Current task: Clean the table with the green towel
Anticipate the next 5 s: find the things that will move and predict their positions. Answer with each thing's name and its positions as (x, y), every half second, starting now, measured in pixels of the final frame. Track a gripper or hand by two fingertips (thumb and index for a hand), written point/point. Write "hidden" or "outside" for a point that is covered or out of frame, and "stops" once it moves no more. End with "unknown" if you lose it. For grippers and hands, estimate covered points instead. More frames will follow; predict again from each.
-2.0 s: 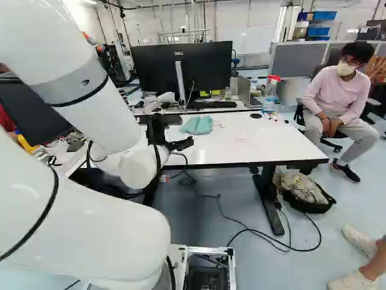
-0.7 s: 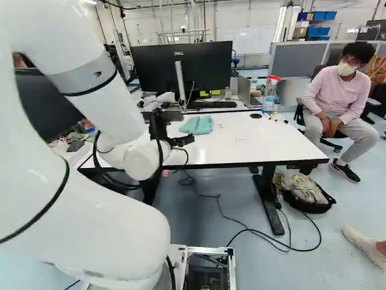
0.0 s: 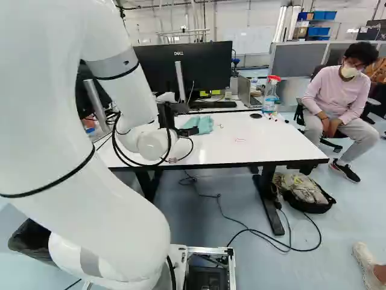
human hand on the left: (329, 126)/(326, 134) (329, 126)/(326, 134) (330, 128)/(326, 135) (345, 134)/(341, 140) (355, 85)/(358, 88) (332, 111)/(333, 116) (334, 111)/(335, 116) (337, 112)/(338, 117) (336, 113)/(337, 118) stops
human hand on the right: (330, 128)/(330, 137) (330, 128)/(329, 137) (329, 132)/(328, 139) (343, 101)/(339, 105) (381, 86)/(379, 90) (354, 68)/(350, 72) (349, 88)/(346, 92) (344, 108)/(341, 112) (346, 112)/(344, 117) (349, 112)/(348, 117) (349, 112)/(348, 117)
robot's right gripper: (173, 129)/(197, 129) (178, 122)/(202, 123) (184, 115)/(206, 116) (189, 116)/(211, 117) (192, 120)/(213, 121) (192, 122)/(212, 123) (192, 122)/(212, 123) (201, 123)/(205, 123) (202, 121)/(204, 121) stops

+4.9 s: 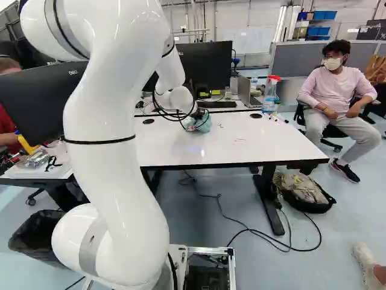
green towel: (198, 123) (205, 124) (213, 123) (218, 121) (218, 123) (218, 123) (218, 124) (217, 122) (220, 122) (223, 123) (222, 126)
robot's right gripper: (201, 119)/(203, 119) (207, 120)/(208, 120) (215, 119)/(216, 119) (221, 116)/(222, 116) (221, 120)/(222, 121) (221, 121)/(222, 121) (220, 124)/(221, 124) (220, 123)/(221, 123) (223, 121)/(225, 121) (228, 123)/(229, 123) (226, 127)/(227, 127)

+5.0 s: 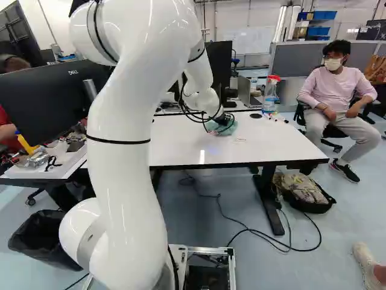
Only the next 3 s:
robot's right gripper: (226, 127)/(227, 127) (218, 127)/(220, 128) (217, 124)/(219, 124) (221, 122)/(223, 122) (225, 123)/(227, 124) (220, 126)/(222, 126) (219, 124)/(220, 124)

